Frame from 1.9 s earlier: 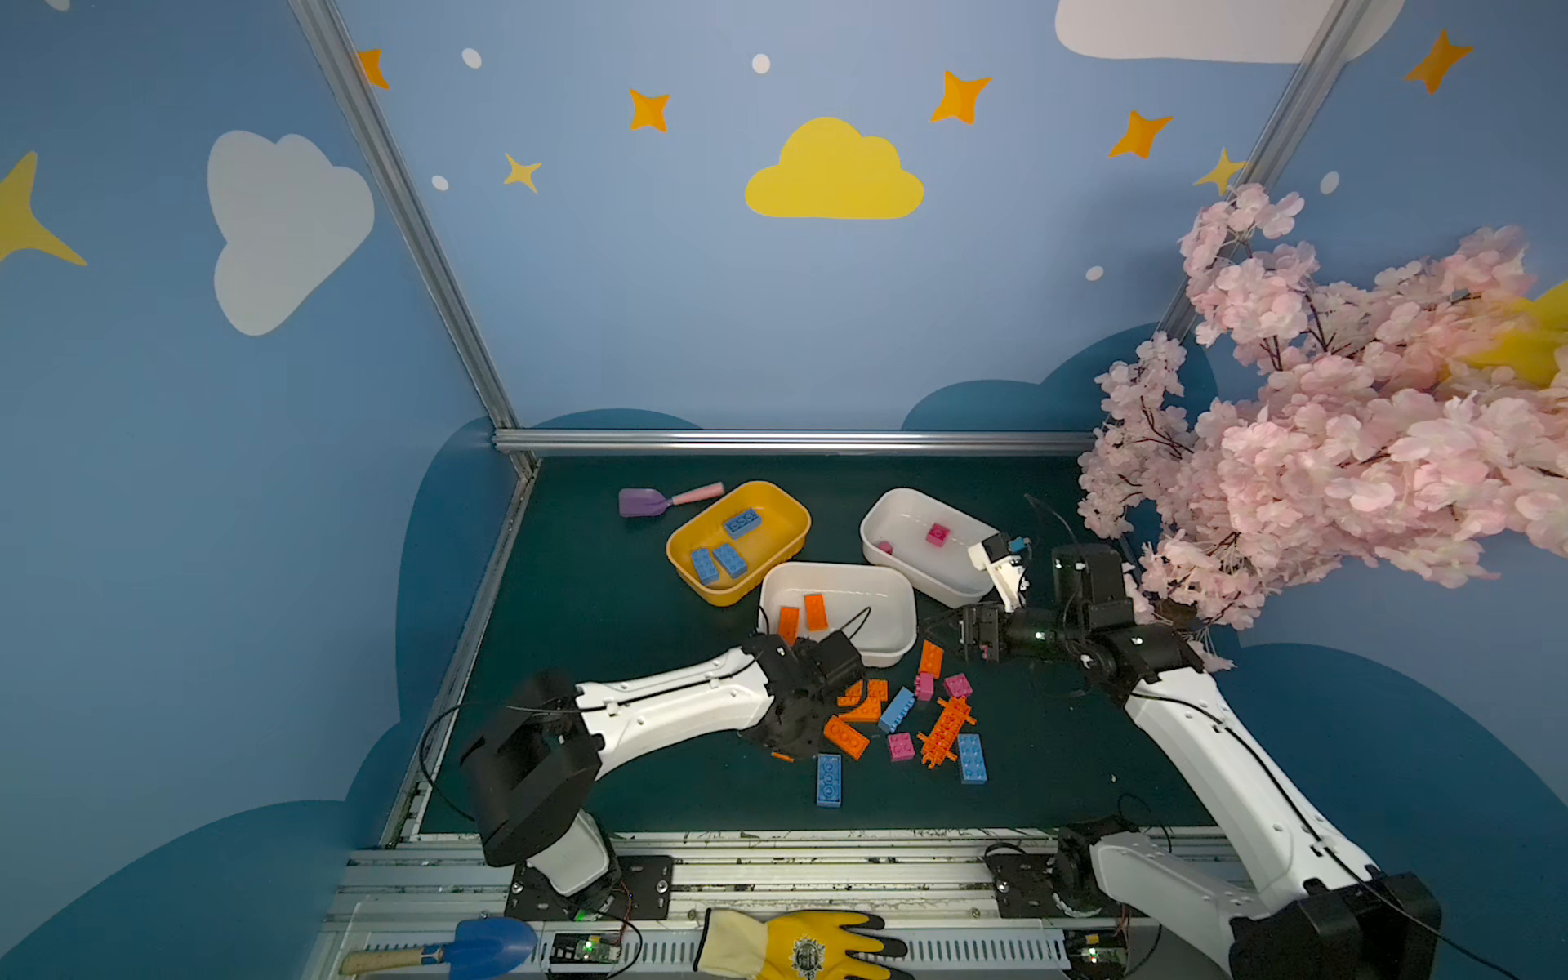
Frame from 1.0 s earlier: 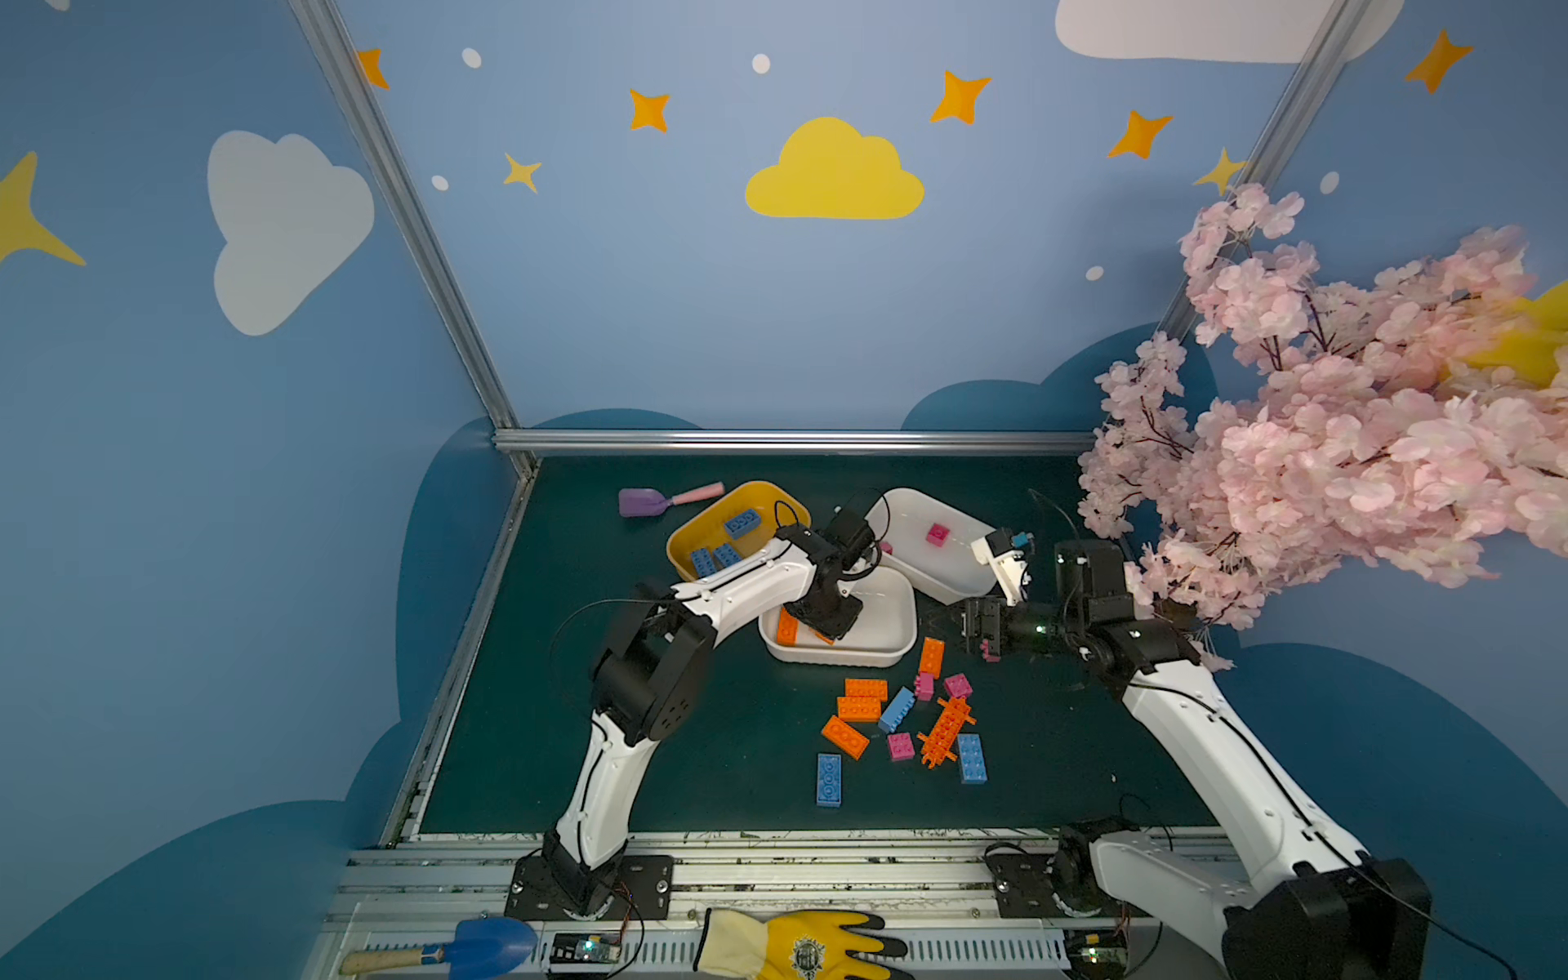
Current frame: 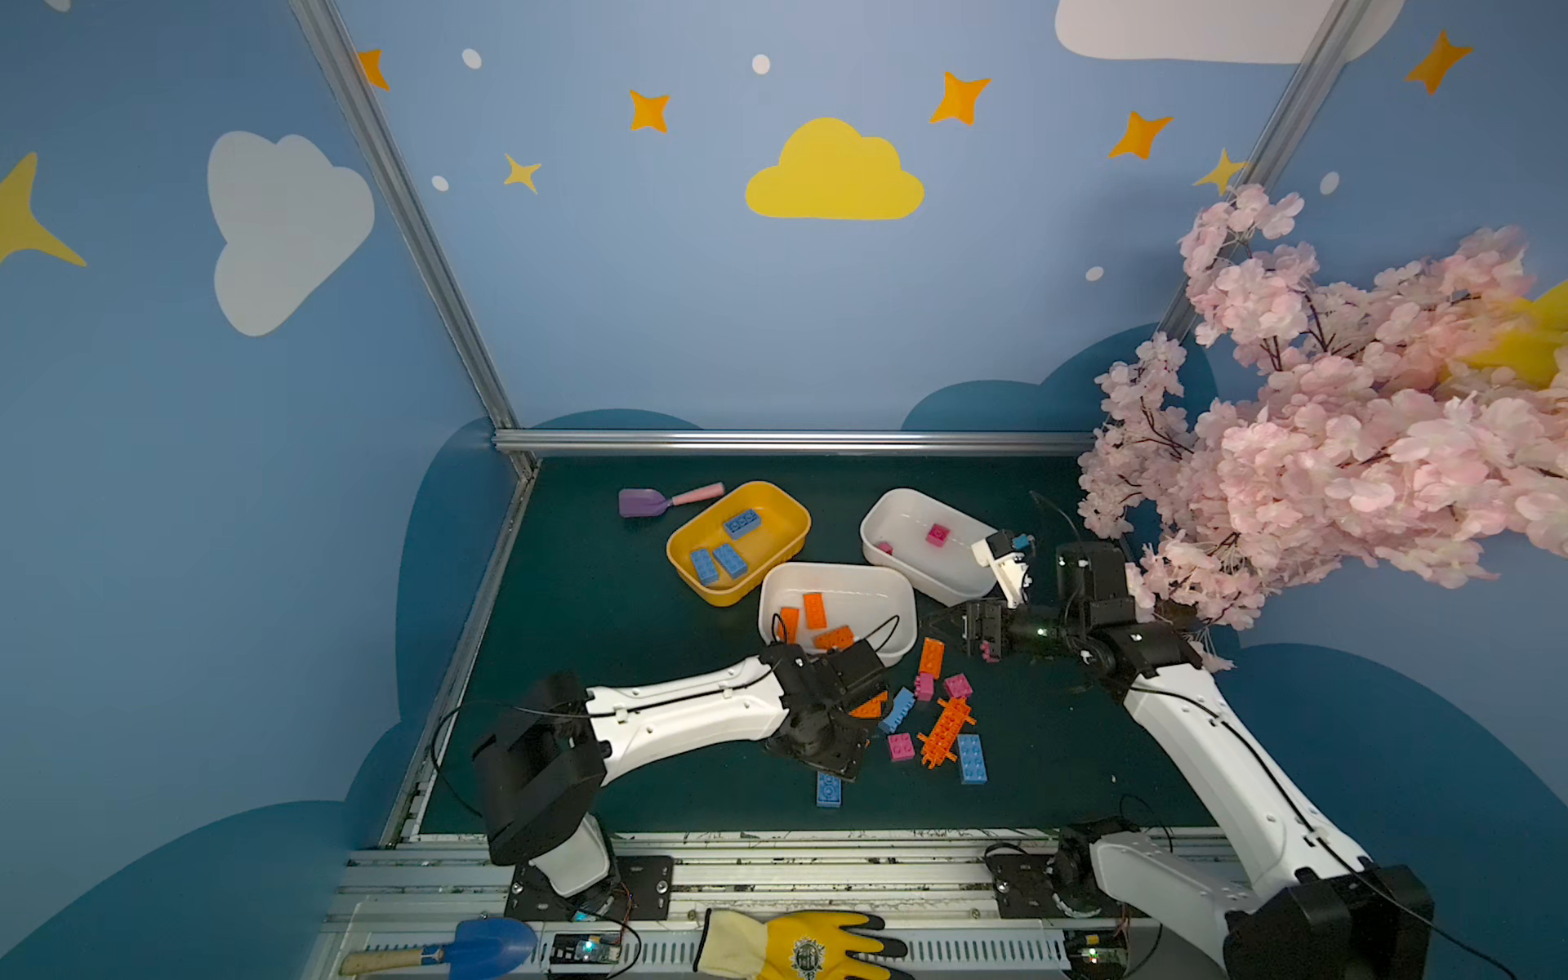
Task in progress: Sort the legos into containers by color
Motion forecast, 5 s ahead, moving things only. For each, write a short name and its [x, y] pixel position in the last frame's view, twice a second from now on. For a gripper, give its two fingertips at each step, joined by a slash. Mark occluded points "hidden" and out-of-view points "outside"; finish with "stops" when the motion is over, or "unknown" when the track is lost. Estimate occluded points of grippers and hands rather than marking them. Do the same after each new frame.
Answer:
blue lego brick: [828, 779] [823, 771] [821, 767] hidden hidden hidden hidden [762, 537] stops
robot's left gripper: [796, 748]/[849, 766] [816, 784]/[835, 788] [789, 690]/[807, 694] [755, 557]/[771, 563] [756, 532]/[768, 539] [742, 519]/[770, 539] [727, 506]/[776, 530] [726, 631]/[775, 635] [709, 641]/[755, 635] stops
robot's right gripper: [922, 622]/[951, 618] [924, 626]/[953, 622] [923, 627]/[949, 623] [920, 622]/[944, 620] [918, 623]/[943, 621] [915, 621]/[940, 621] [887, 652]/[914, 642] [855, 723]/[887, 697] [847, 759]/[877, 731] [843, 757]/[864, 734] [847, 751]/[858, 736]

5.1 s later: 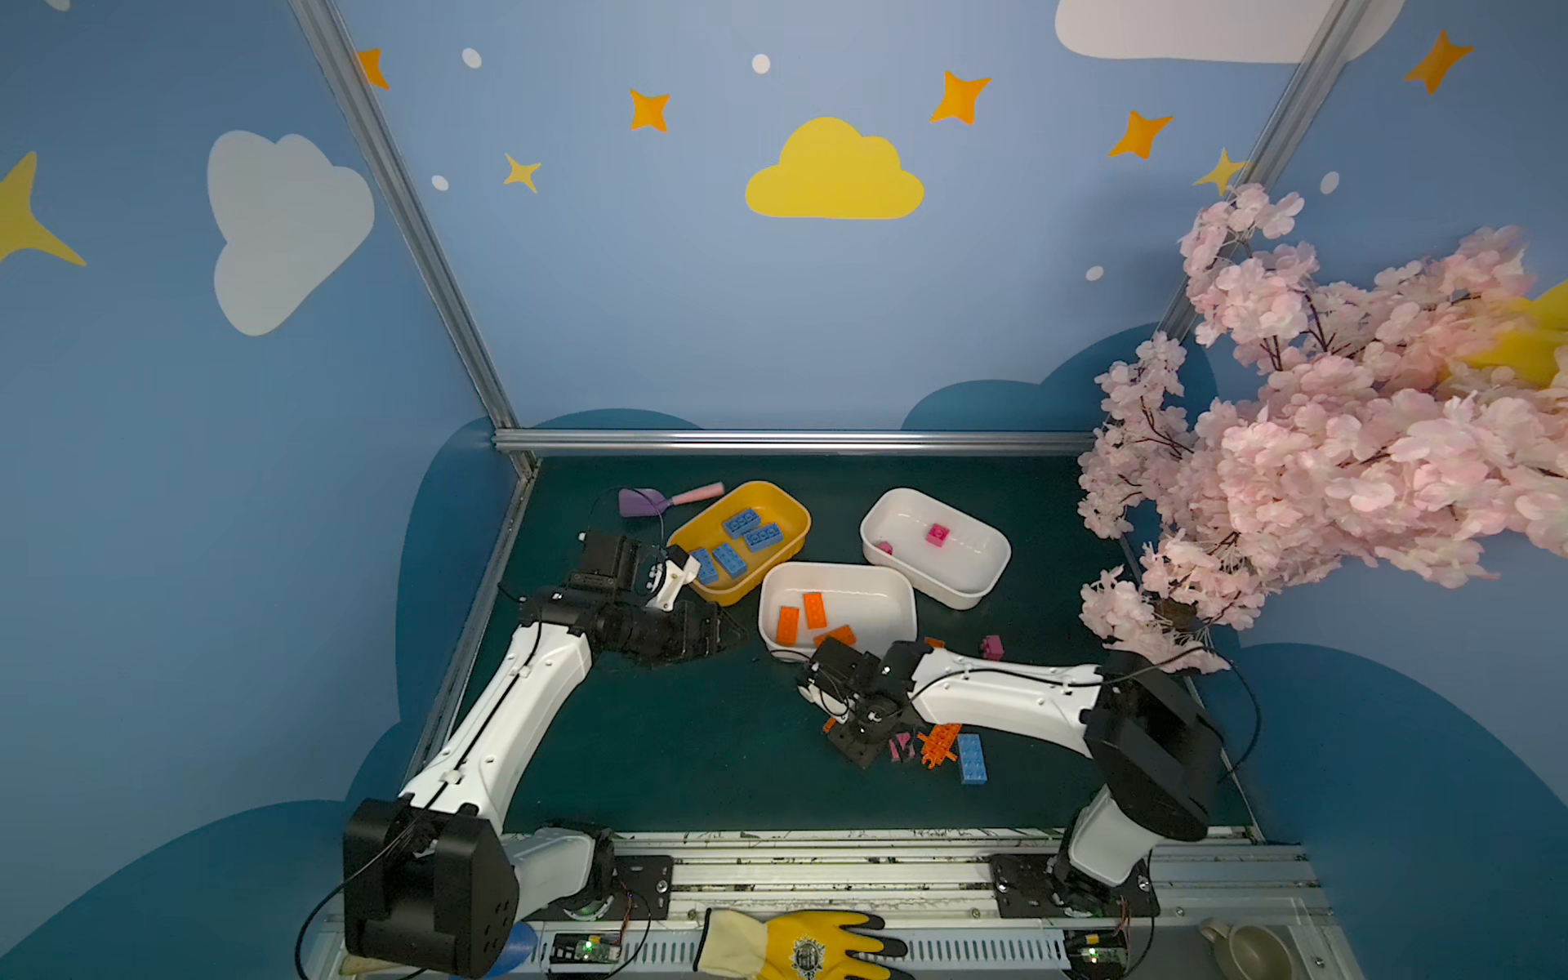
orange lego brick: [845, 735] [865, 603] hidden hidden [850, 615] [850, 615] hidden hidden [850, 615] stops
orange lego brick: hidden [858, 708] [858, 708] [858, 708] [858, 708] [857, 709] [854, 711] [850, 715] [848, 605] hidden hidden
robot's right gripper: [848, 748]/[860, 734] [861, 625]/[874, 614] [840, 620]/[854, 614] [827, 633]/[857, 620] [868, 735]/[883, 697] [862, 730]/[873, 694] [854, 737]/[861, 708] [855, 731]/[859, 715] [843, 626]/[853, 611] [859, 608]/[867, 595] [846, 621]/[859, 595]

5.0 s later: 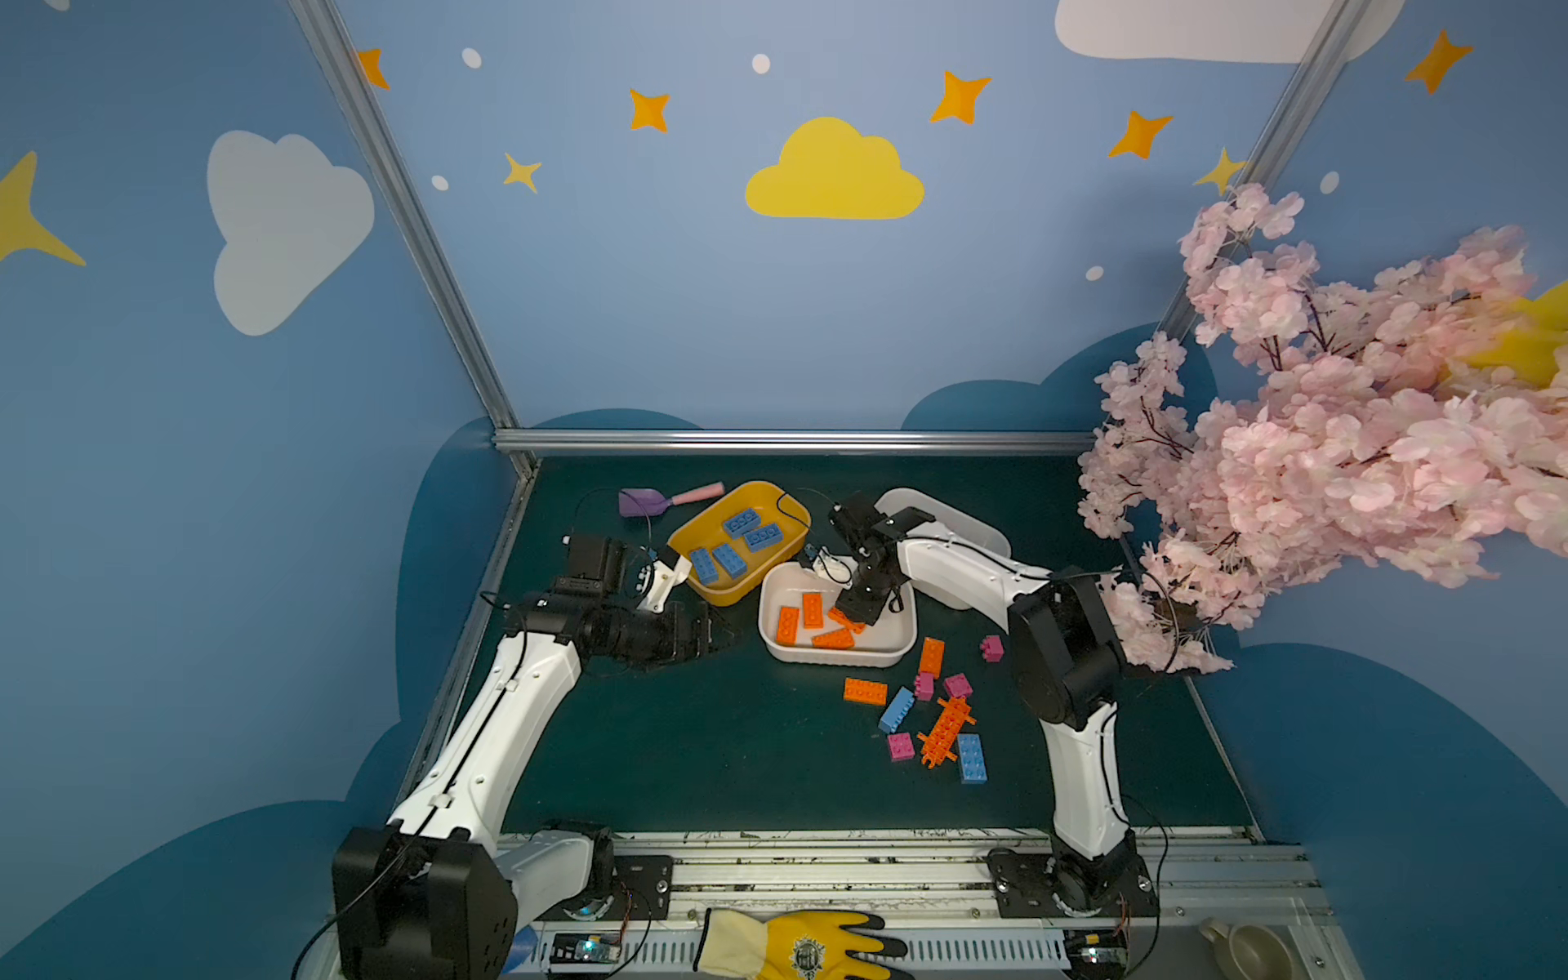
orange lego brick: [865, 691] [865, 691] [865, 691] [865, 691] [861, 696] [860, 666] [853, 604] [848, 635] stops
robot's right gripper: [849, 619]/[861, 595] [841, 625]/[856, 594] [882, 722]/[892, 685] [867, 719]/[878, 683] [864, 716]/[870, 694] [865, 686]/[871, 669] [857, 610]/[864, 596] [845, 646]/[855, 621] [890, 669]/[906, 632] [874, 701]/[919, 705] [878, 715]/[910, 730]

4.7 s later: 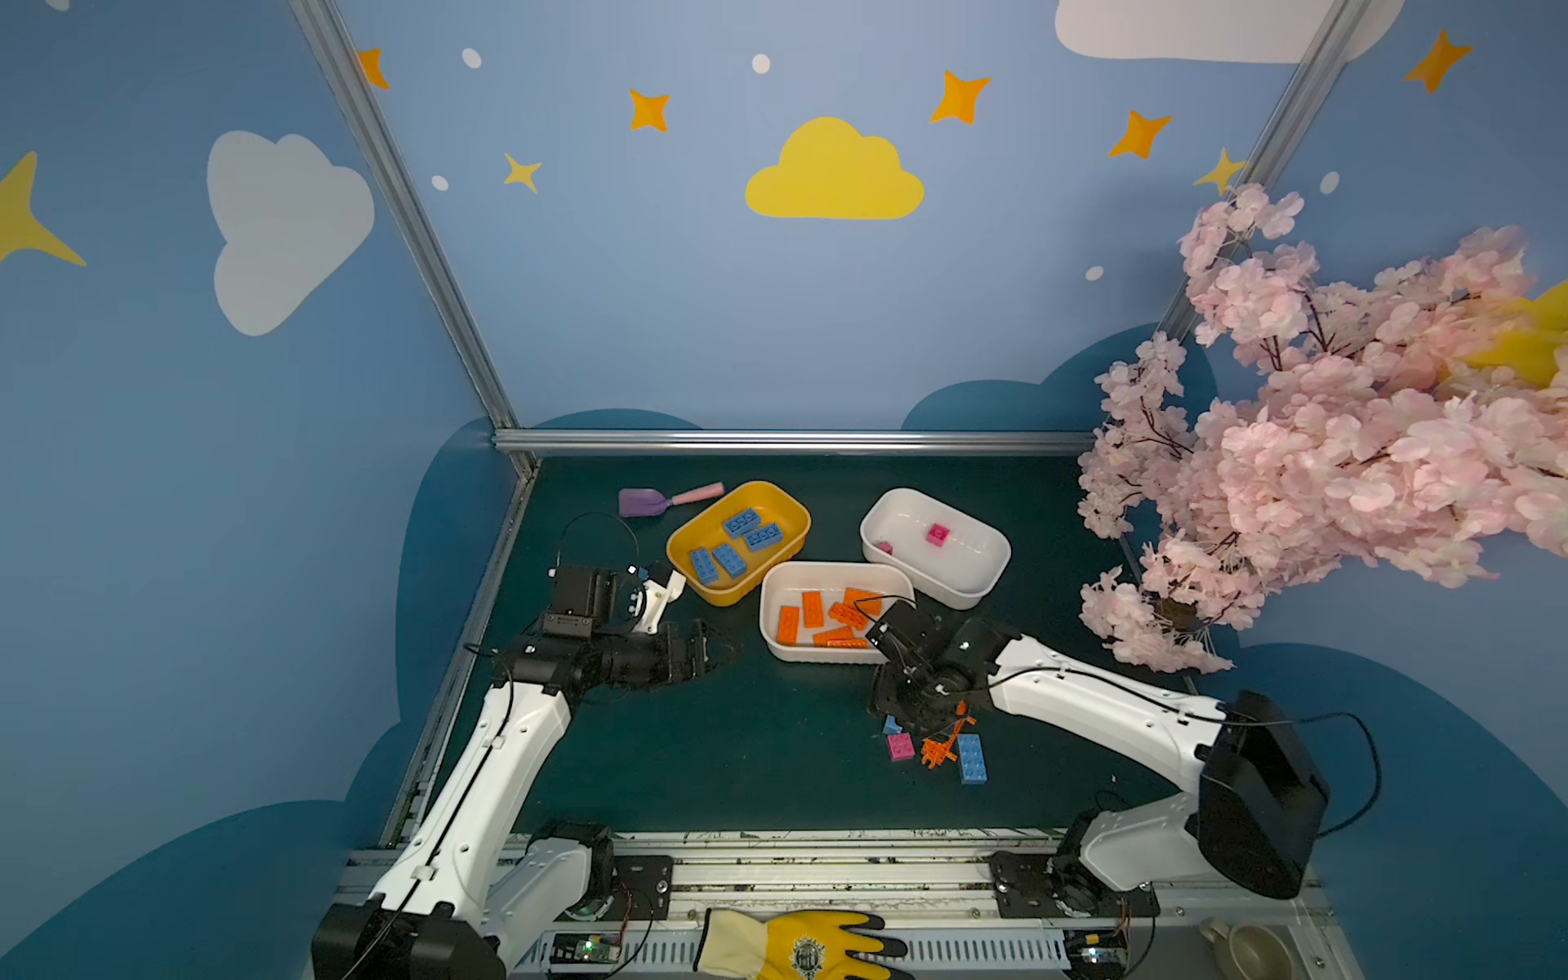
blue lego brick: [897, 710] [897, 701] [897, 693] hidden hidden [733, 532] stops
robot's right gripper: [873, 708]/[914, 725] [884, 716]/[905, 725] [888, 670]/[902, 673] [796, 568]/[809, 570] [746, 543]/[757, 545] [725, 532]/[748, 534] [793, 554]/[831, 551] [858, 716]/[901, 707] [869, 745]/[909, 737] [881, 752]/[916, 746] [893, 748]/[912, 743]

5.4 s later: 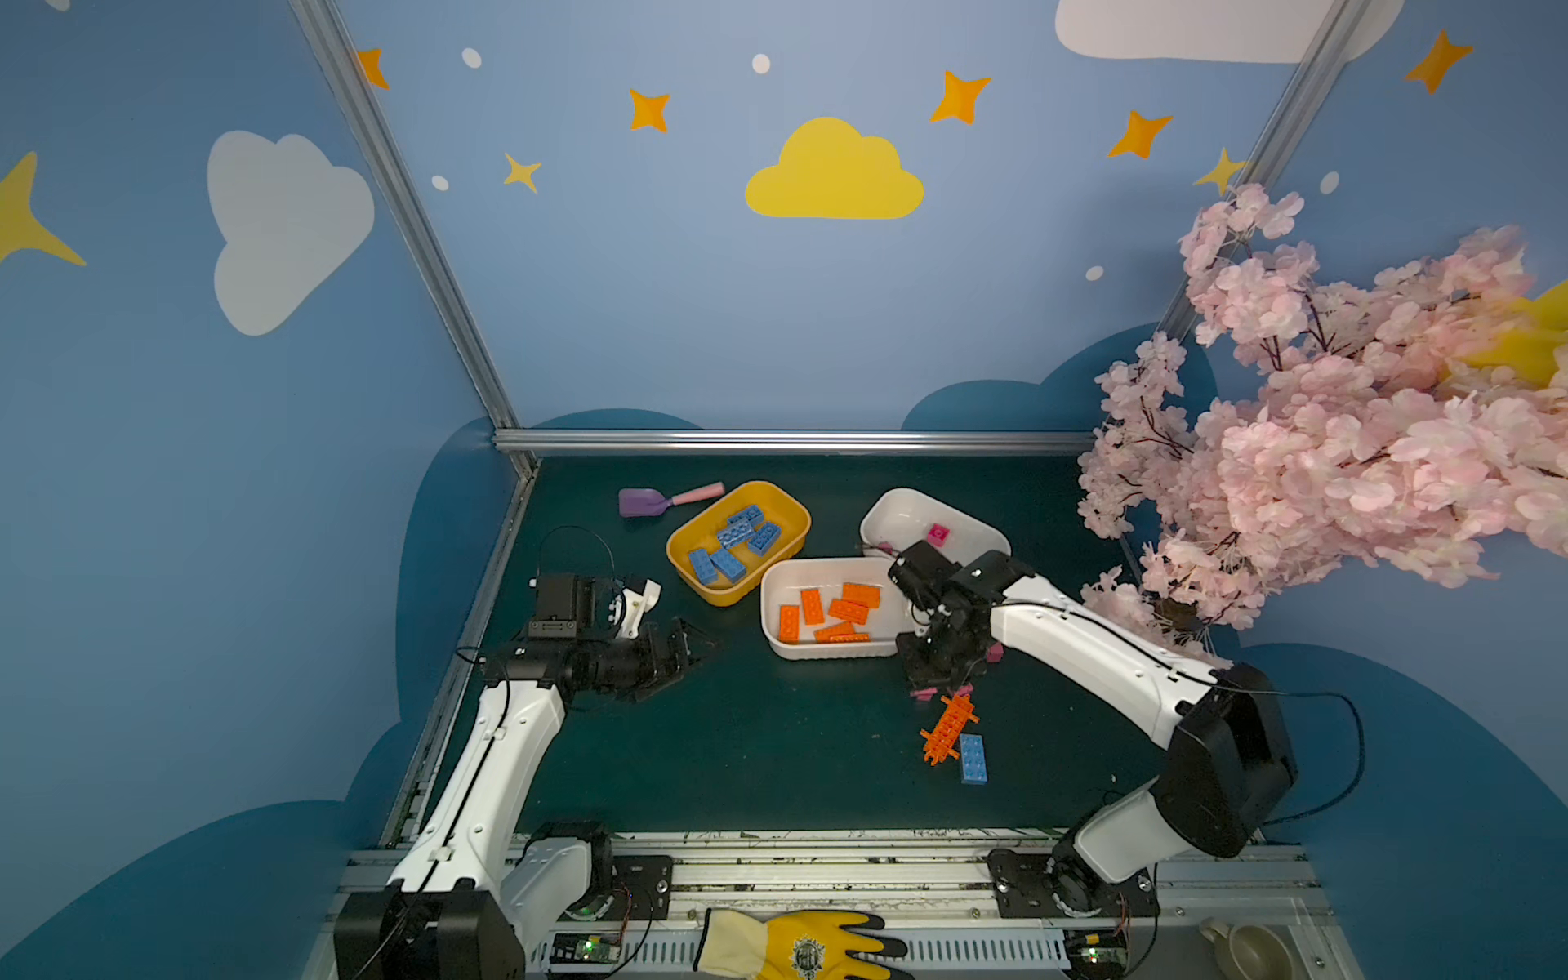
small pink lego brick: [921, 688] [941, 574] [918, 534] [904, 537] stops
small pink lego brick: [924, 686] [924, 686] [924, 686] [924, 686] [924, 686] [924, 686] hidden hidden hidden [914, 554] [914, 554]
robot's left gripper: [684, 670]/[721, 647] [690, 647]/[724, 624] [692, 643]/[725, 619] [692, 645]/[725, 621] [692, 651]/[725, 628] [691, 656]/[725, 634] [691, 659]/[725, 637] [696, 652]/[728, 630] [703, 626]/[733, 605] stops
robot's right gripper: [911, 686]/[930, 684] [932, 552]/[949, 556] [908, 528]/[923, 533] [908, 536]/[942, 545] [915, 678]/[954, 686] [912, 688]/[937, 693] [918, 687]/[932, 689] [945, 581]/[959, 584] [935, 543]/[946, 547] [920, 553]/[951, 563] [924, 656]/[964, 669]

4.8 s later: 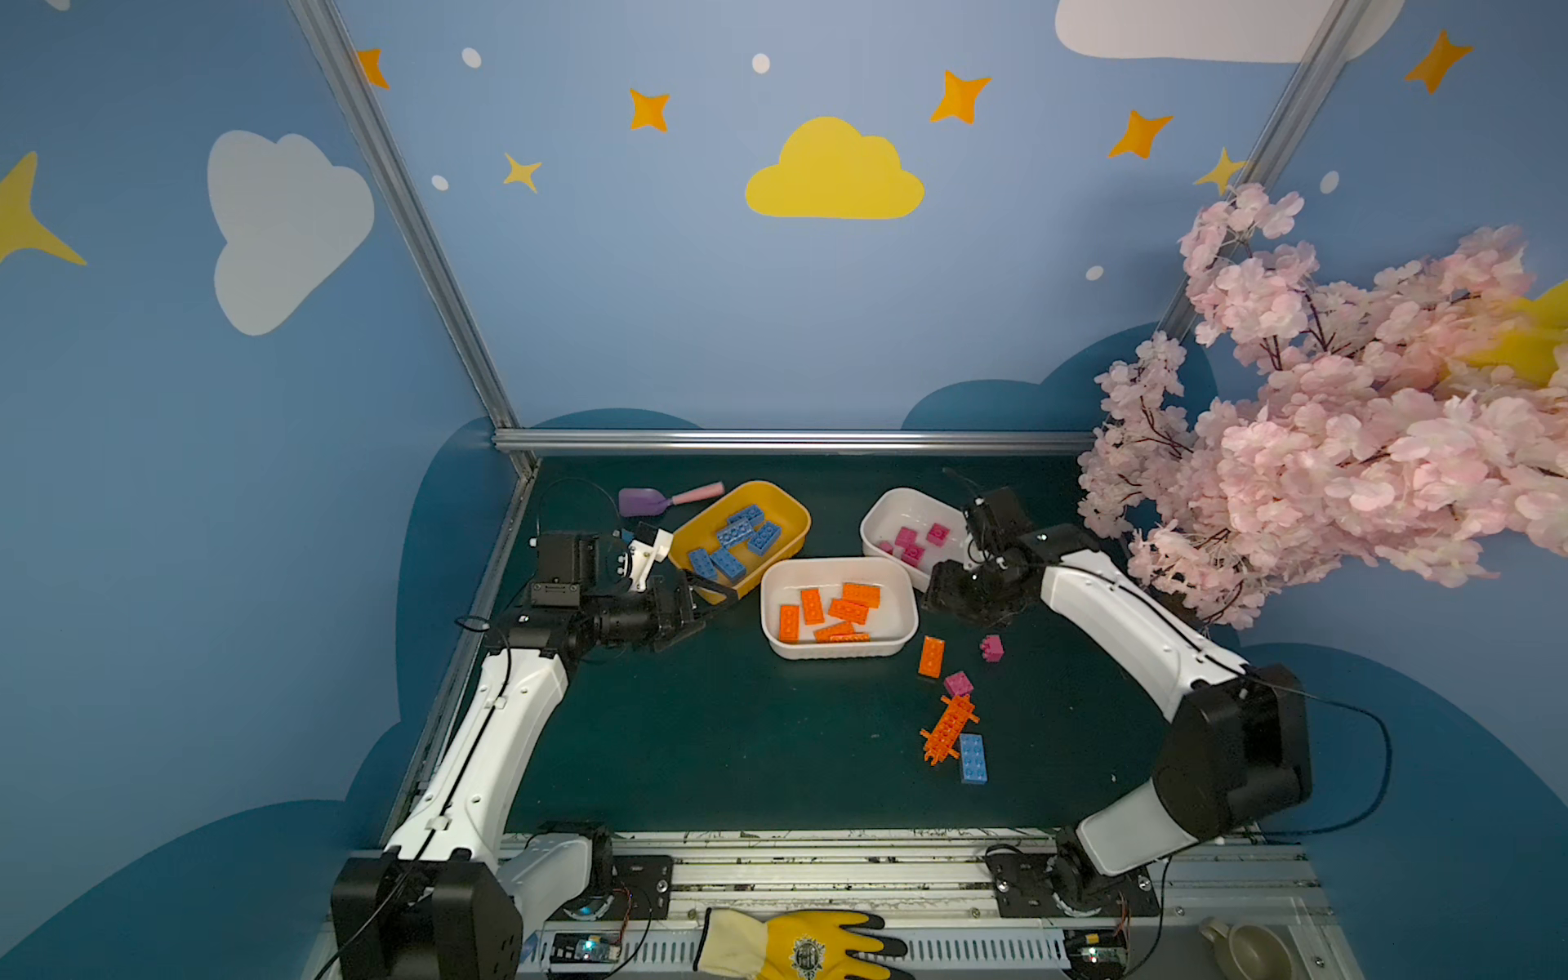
orange lego brick: [931, 657] [931, 657] [931, 657] hidden hidden hidden [875, 622] stops
robot's left gripper: [705, 618]/[735, 598] [705, 623]/[734, 605] [705, 628]/[734, 609] [705, 631]/[734, 613] [705, 635]/[734, 617] [705, 637]/[734, 618] [705, 636]/[734, 618] [706, 637]/[734, 619] [706, 643]/[734, 625] stops
robot's right gripper: [925, 603]/[964, 616] [921, 657]/[956, 669] [921, 652]/[949, 662] [928, 660]/[950, 664] [966, 627]/[984, 633] [874, 581]/[892, 582] [867, 616]/[892, 622] [923, 626]/[966, 644] [950, 664]/[994, 673] [951, 677]/[988, 682] [962, 693]/[980, 696]

